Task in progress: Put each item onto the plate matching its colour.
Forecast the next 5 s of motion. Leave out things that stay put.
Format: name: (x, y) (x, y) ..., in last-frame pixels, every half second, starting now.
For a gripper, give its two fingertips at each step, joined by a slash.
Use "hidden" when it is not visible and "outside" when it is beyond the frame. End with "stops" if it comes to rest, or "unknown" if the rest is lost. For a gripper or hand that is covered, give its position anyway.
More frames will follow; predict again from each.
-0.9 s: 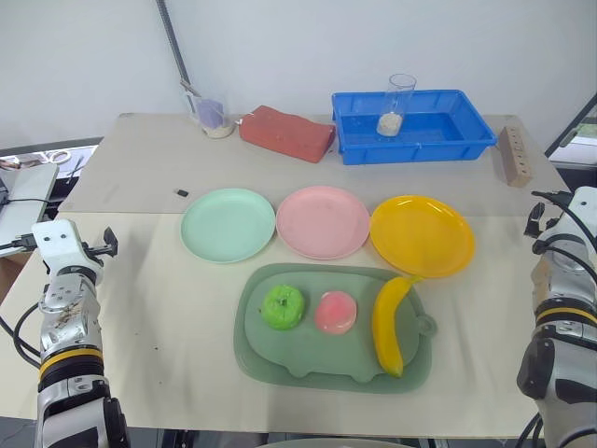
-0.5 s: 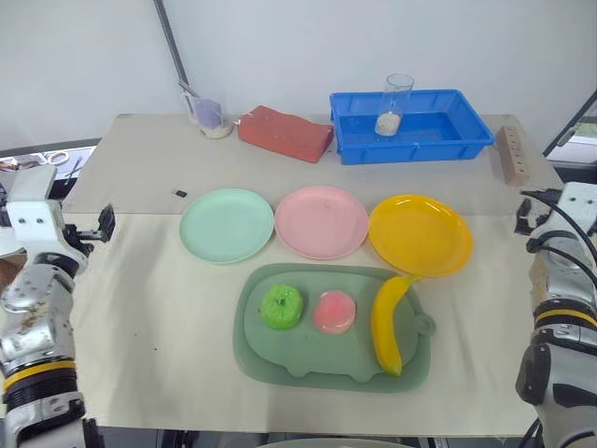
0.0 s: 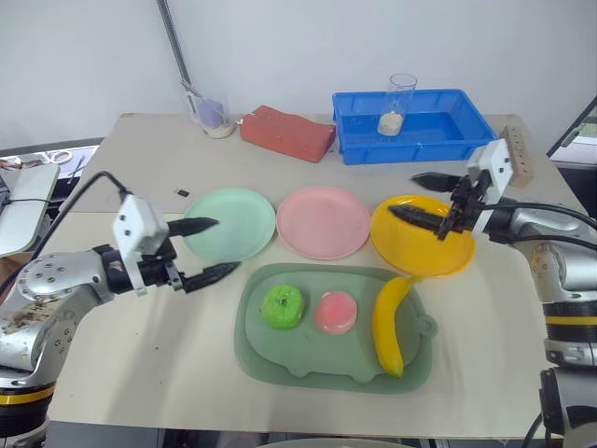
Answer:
green apple: (283, 307) (285, 306) (289, 303) (289, 296) (285, 291) (286, 295) (289, 297) (292, 298) (284, 278) (232, 215) (222, 220)
yellow banana: (387, 322) (390, 324) (392, 327) (390, 333) stops
left gripper: (219, 222)/(241, 263) (271, 263)/(276, 311) (291, 278)/(291, 315) (294, 285)/(293, 299) (277, 273)/(277, 278) (261, 267)/(262, 286) (270, 266)/(273, 307) (282, 274)/(285, 318) (272, 261)/(280, 294) (217, 211)/(238, 228) (196, 188)/(226, 211)
right gripper: (388, 207)/(410, 178) (373, 298)/(376, 249) (360, 320)/(361, 264) (349, 312)/(352, 259) (342, 300)/(345, 249) (335, 295)/(339, 243) (338, 305)/(339, 251) (337, 308)/(338, 253) (333, 302)/(335, 248) (298, 265)/(312, 219) (305, 259)/(322, 217)

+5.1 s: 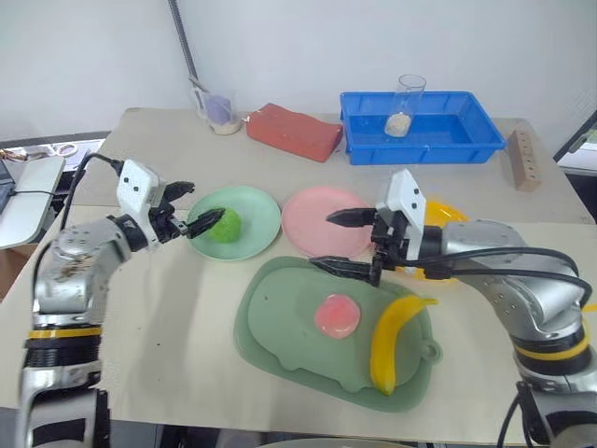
pink peach: (338, 315) (338, 315) (338, 315) (336, 309) (331, 272) (340, 235) (348, 204) stops
yellow banana: (389, 336) (389, 336) (389, 336) (389, 336) (388, 336) (387, 335) (386, 334) (387, 334) (394, 318) (422, 241) (437, 218)
left gripper: (194, 186)/(225, 210) (303, 260)/(302, 307) (339, 286)/(333, 332) (337, 287)/(335, 326) (320, 265)/(319, 305) (314, 252)/(309, 296) (306, 263)/(294, 319) (309, 288)/(298, 349) (310, 272)/(304, 332) (321, 217)/(327, 269) (299, 200)/(315, 244)
right gripper: (309, 260)/(326, 218) (359, 310)/(365, 264) (372, 329)/(380, 281) (374, 328)/(382, 280) (380, 316)/(386, 269) (391, 315)/(391, 267) (404, 322)/(392, 273) (405, 333)/(383, 294) (408, 315)/(398, 295) (429, 249)/(440, 229) (452, 221)/(478, 207)

